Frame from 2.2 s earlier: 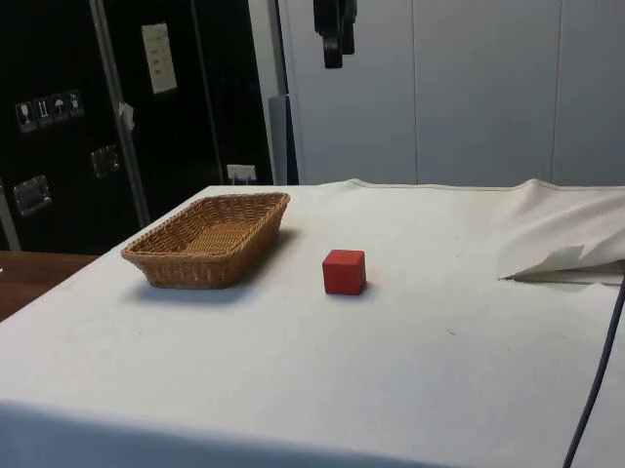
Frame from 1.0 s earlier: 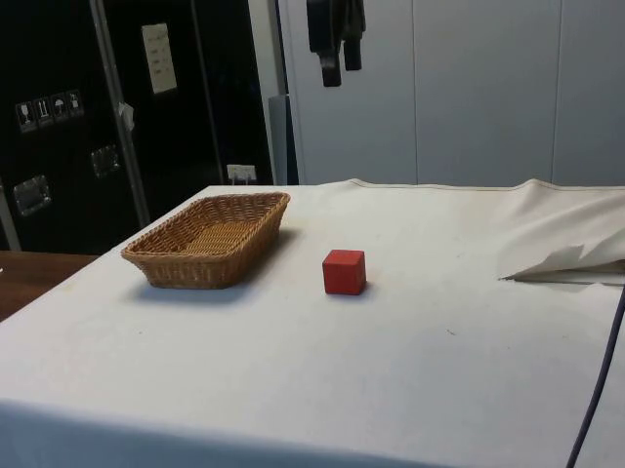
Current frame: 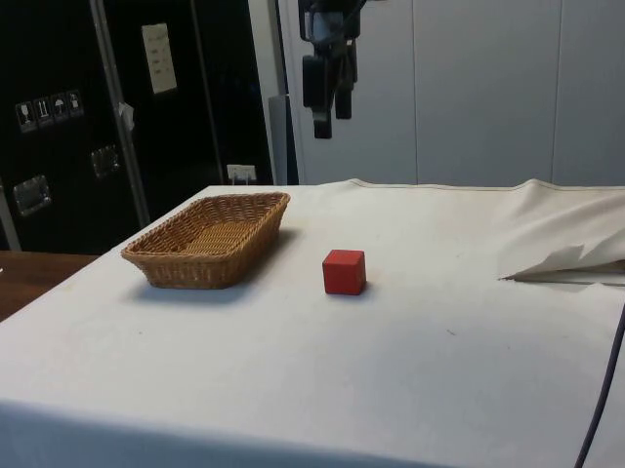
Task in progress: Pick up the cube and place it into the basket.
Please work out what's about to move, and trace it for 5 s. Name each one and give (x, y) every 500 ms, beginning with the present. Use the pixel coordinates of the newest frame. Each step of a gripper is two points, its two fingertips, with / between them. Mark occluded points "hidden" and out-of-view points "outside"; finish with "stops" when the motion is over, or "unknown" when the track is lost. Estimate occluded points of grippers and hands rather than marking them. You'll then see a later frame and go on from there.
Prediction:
black robot gripper: (323, 137)/(344, 117) (322, 157)/(340, 138) (324, 181)/(339, 161) (329, 204)/(342, 183) (335, 224)/(348, 201) (340, 237)/(357, 212) (342, 246)/(361, 221) (340, 259)/(360, 232) (336, 277)/(354, 250) (334, 290)/(352, 262) (335, 293)/(352, 264)

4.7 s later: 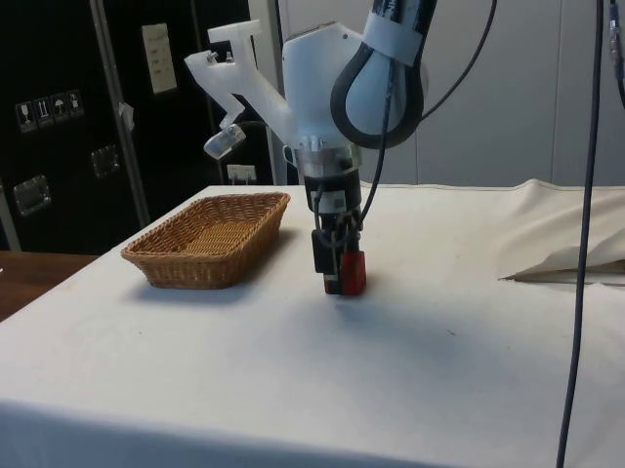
red cube: (344, 272) (344, 272) (344, 272) (344, 272) (343, 259) (339, 238) (333, 210) (328, 191) (319, 185) (303, 174) (279, 164)
black robot gripper: (334, 292)/(352, 263) (336, 293)/(353, 265) (339, 294)/(351, 270) (343, 294)/(349, 275) (341, 282)/(348, 262) (337, 260)/(344, 241) (331, 232)/(338, 214) (325, 213)/(333, 195) (317, 206)/(325, 189) (300, 195)/(310, 178) (275, 185)/(286, 169)

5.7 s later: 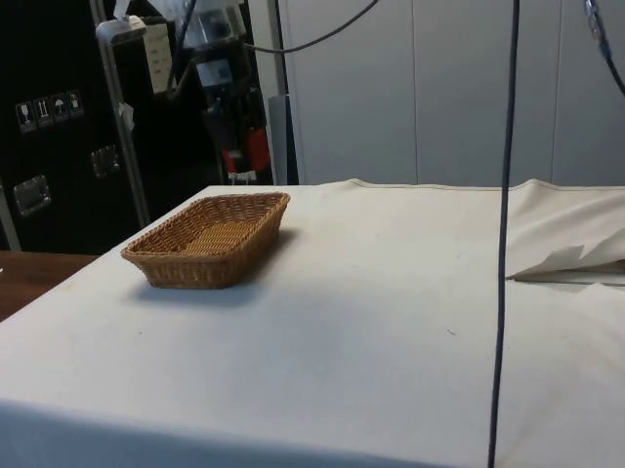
red cube: (245, 150) (241, 150) (209, 155) (188, 167) (188, 176) (188, 190) (191, 210) (194, 235) (195, 241) stops
black robot gripper: (241, 171)/(253, 155) (237, 170)/(249, 155) (205, 175)/(218, 160) (184, 187)/(197, 172) (183, 197)/(197, 181) (184, 211)/(197, 194) (186, 232)/(200, 214) (189, 256)/(202, 237) (189, 263)/(203, 243) (189, 263)/(204, 243) (182, 257)/(205, 232)

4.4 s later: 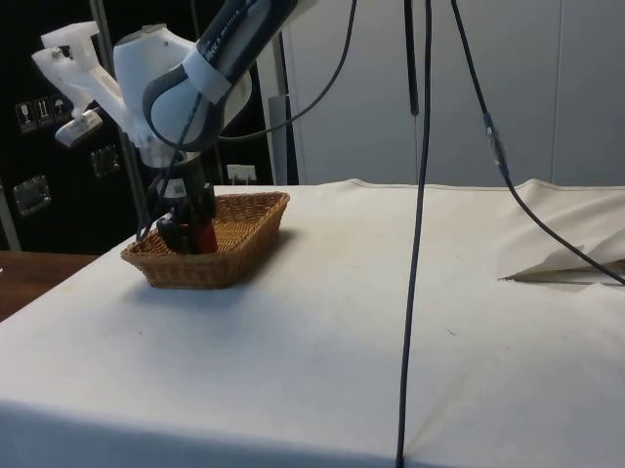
black robot gripper: (190, 264)/(204, 245) (183, 258)/(205, 234) (176, 252)/(205, 224) (174, 228)/(203, 203) (173, 204)/(201, 181) (178, 184)/(205, 163) (187, 167)/(214, 147) (196, 149)/(223, 131) (207, 138)/(234, 120) (223, 130)/(249, 113) (238, 125)/(261, 107)

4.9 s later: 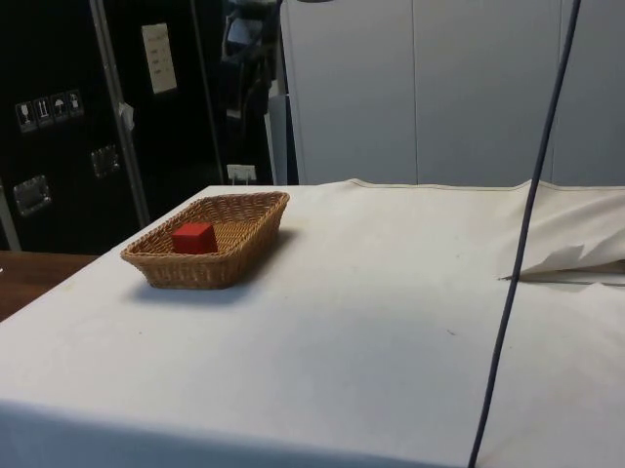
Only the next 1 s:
black robot gripper: (235, 126)/(259, 108) (250, 121)/(269, 104) (264, 117)/(280, 99)

